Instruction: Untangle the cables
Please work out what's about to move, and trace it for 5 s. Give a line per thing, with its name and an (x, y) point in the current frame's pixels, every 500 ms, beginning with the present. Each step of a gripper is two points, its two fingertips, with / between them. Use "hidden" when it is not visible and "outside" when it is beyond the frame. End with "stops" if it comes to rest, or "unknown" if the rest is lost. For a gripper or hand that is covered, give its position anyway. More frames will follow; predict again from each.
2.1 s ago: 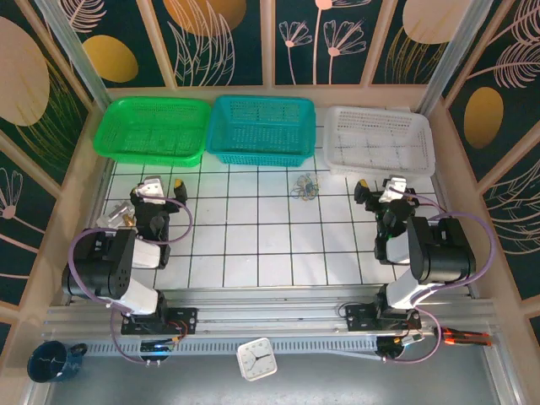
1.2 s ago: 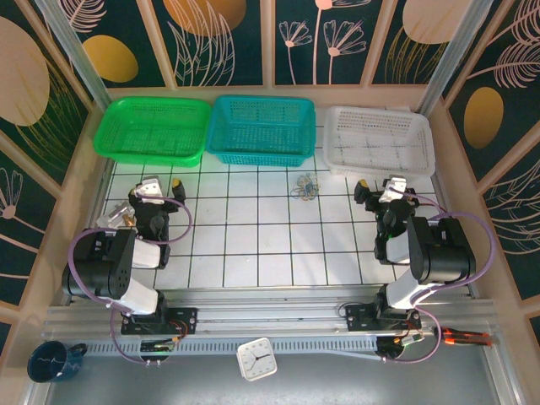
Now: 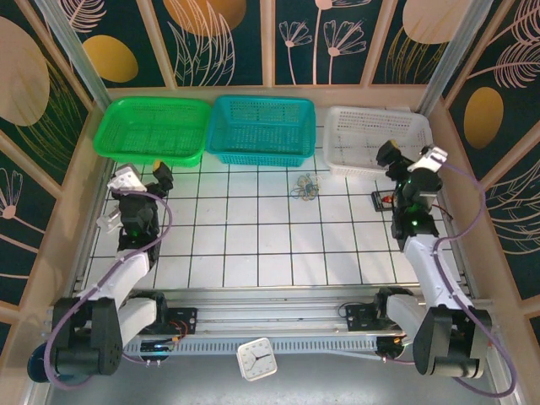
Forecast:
tangled bundle of thin colored cables: (305, 187) (305, 187) (305, 188) (302, 190) (277, 210) (262, 221) stops
thin orange cable: (308, 186) (308, 186) (307, 187) (304, 189) (280, 209) (264, 219) stops
robot's left gripper: (126, 175)/(155, 162) (152, 163)/(177, 153) (186, 176)/(209, 169) (189, 179)/(213, 171) (190, 178)/(213, 169) (192, 184)/(214, 175) (204, 194)/(225, 186) (210, 208)/(232, 200) stops
robot's right gripper: (392, 143)/(418, 158) (346, 154)/(370, 165) (311, 179)/(336, 187) (295, 173)/(317, 179) (255, 205)/(276, 204) (271, 184)/(295, 189) (276, 207)/(287, 210) (264, 203)/(273, 203) (267, 206)/(276, 205) (266, 208)/(272, 207) (270, 207)/(270, 207)

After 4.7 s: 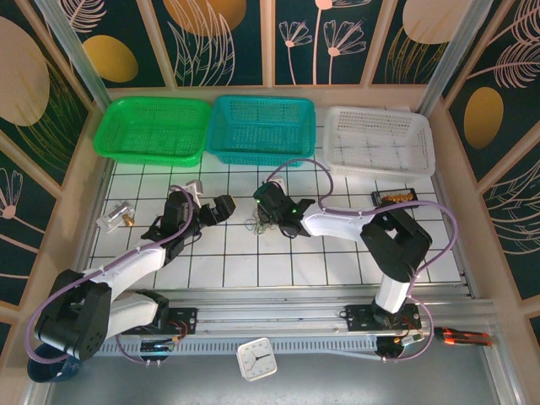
robot's left gripper: (210, 209)/(231, 201) (210, 209)/(232, 201) (212, 210)/(233, 202) (212, 211)/(233, 203) (212, 211)/(233, 203) (212, 211)/(233, 203) (212, 211)/(233, 203) (213, 213)/(235, 206) (225, 210)/(246, 207) (234, 211)/(255, 210) (235, 217)/(257, 215)
robot's right gripper: (268, 208)/(270, 207) (269, 203)/(269, 203) (263, 201)/(273, 199) (262, 207)/(273, 205) (262, 209)/(272, 207) (265, 208)/(271, 207) (269, 209)/(269, 209) (266, 201)/(267, 201) (268, 194)/(268, 194) (262, 196)/(263, 196) (258, 196)/(258, 196)

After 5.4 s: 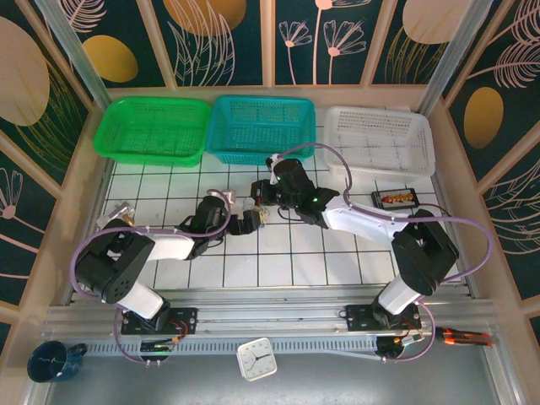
thin orange cable: (259, 211) (262, 208) (259, 206) (255, 206) (252, 203) (264, 171) (309, 138) (370, 139) (352, 144) (346, 145) (346, 145)
robot's left gripper: (235, 217)/(257, 216) (227, 215)/(250, 216) (229, 204)/(252, 208) (238, 201)/(258, 205) (244, 209)/(256, 211) (243, 212)/(255, 214) (242, 208)/(259, 210) (244, 197)/(265, 199) (244, 190)/(265, 192) (238, 198)/(259, 198) (227, 200)/(249, 197)
robot's right gripper: (252, 189)/(253, 189) (254, 179)/(255, 179) (253, 176)/(253, 176) (247, 185)/(247, 185) (238, 174)/(239, 174) (264, 128)/(264, 128) (337, 95)/(337, 95) (382, 98)/(382, 98) (367, 114)/(377, 125) (345, 112)/(358, 122) (295, 166)/(309, 172)

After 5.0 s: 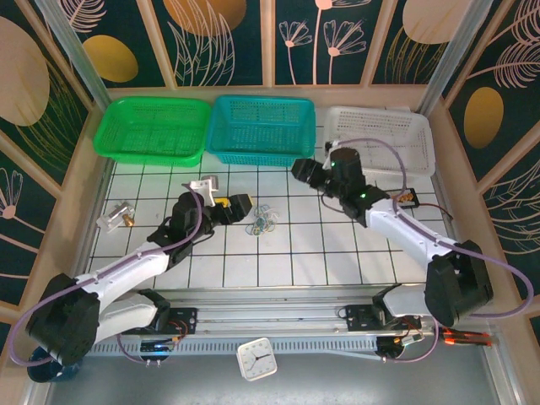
robot's left gripper: (228, 200)/(249, 197) (227, 205)/(249, 199) (230, 209)/(251, 203) (231, 209)/(252, 204) (231, 211)/(252, 205) (233, 211)/(253, 207) (234, 212)/(254, 208) (233, 216)/(255, 213) (235, 219)/(258, 216) (231, 220)/(255, 218) (227, 219)/(251, 216)
robot's right gripper: (295, 165)/(310, 171) (279, 206)/(289, 211) (271, 211)/(279, 217) (263, 206)/(269, 210) (269, 202)/(271, 204) (272, 208)/(277, 211) (271, 214)/(275, 217) (269, 213)/(269, 213) (262, 204)/(262, 204) (260, 202)/(260, 202) (272, 218)/(272, 218)

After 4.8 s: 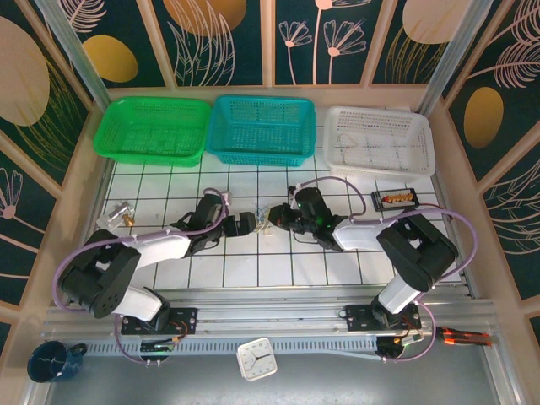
robot's left gripper: (228, 223)/(252, 220) (229, 210)/(252, 206) (230, 212)/(254, 208) (239, 215)/(263, 213) (241, 222)/(265, 221) (240, 223)/(264, 223) (241, 218)/(265, 218) (240, 222)/(264, 222) stops
robot's right gripper: (268, 215)/(269, 215) (275, 221)/(276, 221) (280, 210)/(288, 212) (287, 214)/(296, 216) (283, 216)/(291, 218) (280, 213)/(288, 216) (279, 218)/(285, 220) (282, 210)/(288, 212) (283, 215)/(290, 217) (276, 216)/(284, 216) (277, 214)/(277, 214)

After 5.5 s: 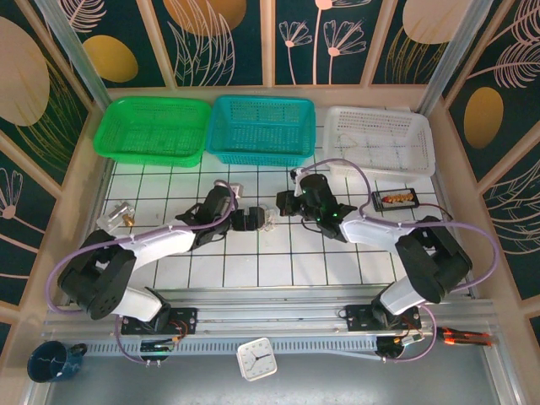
robot's left gripper: (235, 214)/(260, 214) (243, 196)/(269, 201) (231, 212)/(258, 216) (228, 215)/(255, 218) (227, 214)/(254, 215) (227, 215)/(253, 216) (227, 216)/(253, 217) (228, 214)/(254, 216) (238, 205)/(262, 209) (248, 207)/(261, 210) (246, 216)/(258, 219)
robot's right gripper: (278, 197)/(278, 197) (281, 203)/(294, 209) (272, 197)/(282, 210) (262, 204)/(270, 217) (257, 200)/(266, 211) (265, 202)/(273, 209) (264, 203)/(264, 203) (259, 189)/(260, 189) (256, 190)/(256, 190) (250, 178)/(251, 178) (246, 146)/(246, 146)

